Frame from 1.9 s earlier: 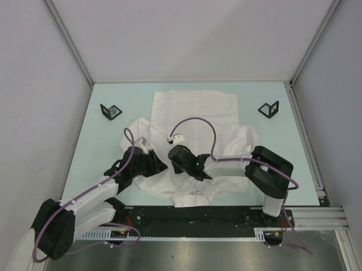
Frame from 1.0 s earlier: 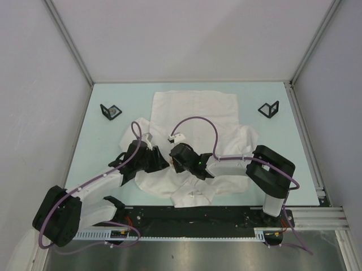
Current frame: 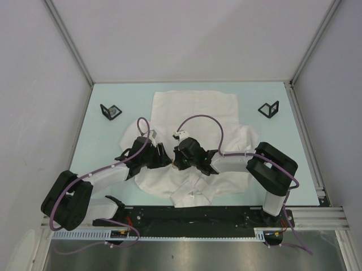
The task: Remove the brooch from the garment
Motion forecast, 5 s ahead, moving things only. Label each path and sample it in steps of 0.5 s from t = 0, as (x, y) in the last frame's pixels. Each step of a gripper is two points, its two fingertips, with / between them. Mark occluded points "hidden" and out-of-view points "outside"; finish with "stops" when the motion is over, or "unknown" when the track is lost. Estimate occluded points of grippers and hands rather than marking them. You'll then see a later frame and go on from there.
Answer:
small gold brooch: (174, 164) (174, 163) (174, 162) (174, 161) (173, 162) (172, 163) hidden hidden hidden (189, 152) (205, 141)
robot's left gripper: (162, 162)/(171, 161) (162, 162)/(171, 160) (164, 161)/(172, 160) (168, 158)/(173, 158) (162, 162)/(171, 161) (158, 161)/(168, 160) (156, 165)/(164, 162) (154, 165)/(162, 162) (151, 166)/(161, 161) (161, 153)/(171, 152) (187, 150)/(192, 151)
robot's right gripper: (175, 163)/(175, 163) (175, 163)/(175, 163) (175, 162)/(175, 162) (176, 161)/(176, 161) (175, 163)/(175, 163) (174, 163)/(174, 163) (174, 164)/(174, 164) (175, 167)/(175, 167) (182, 168)/(182, 168) (188, 157)/(188, 157) (211, 142)/(211, 142)

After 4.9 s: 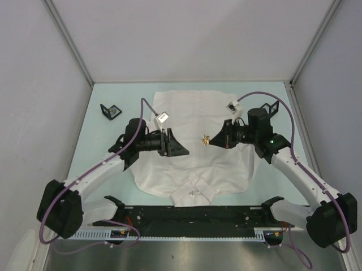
robot's left gripper: (183, 152)/(189, 152) (196, 147)/(198, 147) (199, 145)/(200, 145) (201, 146)/(201, 146) (202, 144)/(202, 144) (203, 140)/(203, 140) (200, 137)/(200, 137) (200, 137)/(200, 137) (200, 138)/(200, 138) stops
robot's right gripper: (209, 142)/(209, 142) (208, 145)/(208, 145) (207, 146)/(207, 146) (206, 147)/(206, 147) (207, 147)/(209, 147) (205, 141)/(208, 140) (205, 137)/(207, 137) stops

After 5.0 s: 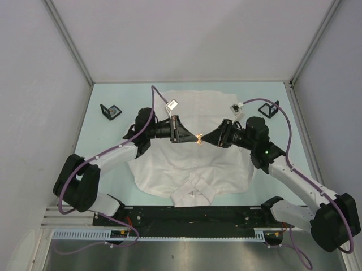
small gold brooch: (199, 139) (198, 136) (198, 135) (201, 139) (207, 150) (207, 151) (207, 152) (208, 152) (209, 153) hidden hidden
robot's left gripper: (197, 139)/(197, 139) (196, 139)/(196, 139) (195, 136)/(195, 136) (199, 138)/(199, 138) (204, 151)/(204, 151) (204, 151)/(204, 151) (205, 152)/(205, 152) (207, 152)/(207, 152) (208, 153)/(208, 153) (185, 133)/(190, 136) (184, 136)/(190, 140)
robot's right gripper: (202, 138)/(204, 138) (204, 139)/(208, 140) (209, 140)/(213, 142) (205, 139)/(210, 139) (213, 146)/(216, 144) (211, 154)/(212, 153) (212, 155)/(212, 153) (212, 153)/(212, 152) (212, 153)/(212, 153) (228, 125)/(228, 125) (250, 105)/(250, 105)

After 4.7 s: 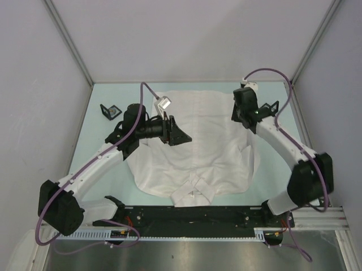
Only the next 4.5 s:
robot's left gripper: (185, 134)/(191, 139) (184, 138)/(190, 141) (182, 136)/(188, 139) (183, 137)/(188, 139) (183, 136)/(188, 139) (183, 136)/(188, 139) (183, 135)/(189, 138) (183, 136)/(189, 139) (181, 138)/(187, 140) (167, 135)/(176, 140)
robot's right gripper: (238, 115)/(238, 115) (254, 105)/(254, 105) (268, 103)/(268, 103) (271, 104)/(271, 104) (271, 108)/(271, 108) (272, 108)/(272, 108) (271, 109)/(271, 108) (264, 105)/(269, 104) (243, 104)/(255, 103) (238, 137)/(257, 138)

